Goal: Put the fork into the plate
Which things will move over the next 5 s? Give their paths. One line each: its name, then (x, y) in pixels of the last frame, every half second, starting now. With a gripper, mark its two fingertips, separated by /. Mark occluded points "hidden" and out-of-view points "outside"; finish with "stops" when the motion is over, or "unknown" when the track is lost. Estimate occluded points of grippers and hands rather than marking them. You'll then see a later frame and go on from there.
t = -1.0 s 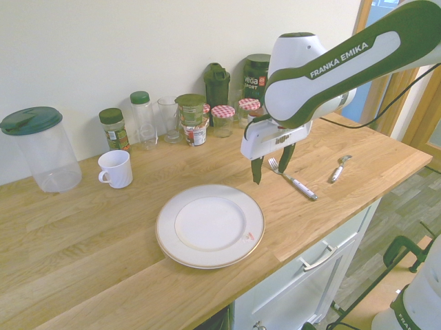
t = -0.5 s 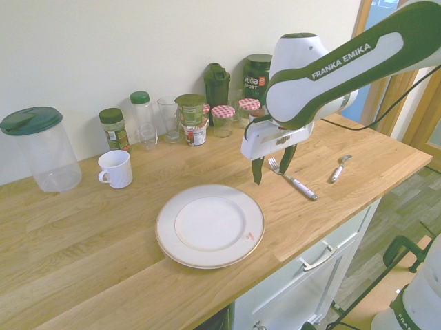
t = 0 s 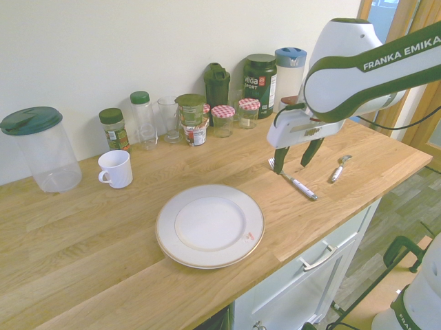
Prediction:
fork with white handle: (293, 180) (293, 180) (293, 180) (293, 180) (292, 181) (289, 181) (289, 181) (286, 167) (265, 175) (244, 185) (222, 197)
robot gripper: (278, 173)/(303, 166) (280, 180)/(305, 173) (282, 186)/(306, 180) (284, 191)/(306, 185) (286, 191)/(303, 185) (290, 190)/(299, 186) (291, 189)/(298, 186) (289, 176)/(295, 173) (268, 183)/(275, 179) (248, 193)/(255, 188) (226, 206)/(233, 200)

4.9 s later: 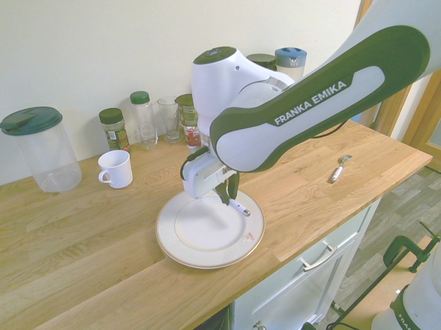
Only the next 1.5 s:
fork with white handle: (223, 196) (216, 206) (210, 215) (209, 216)
robot gripper: (227, 204)/(234, 199) (220, 215)/(226, 209) (214, 225)/(220, 218) (213, 229)/(222, 220)

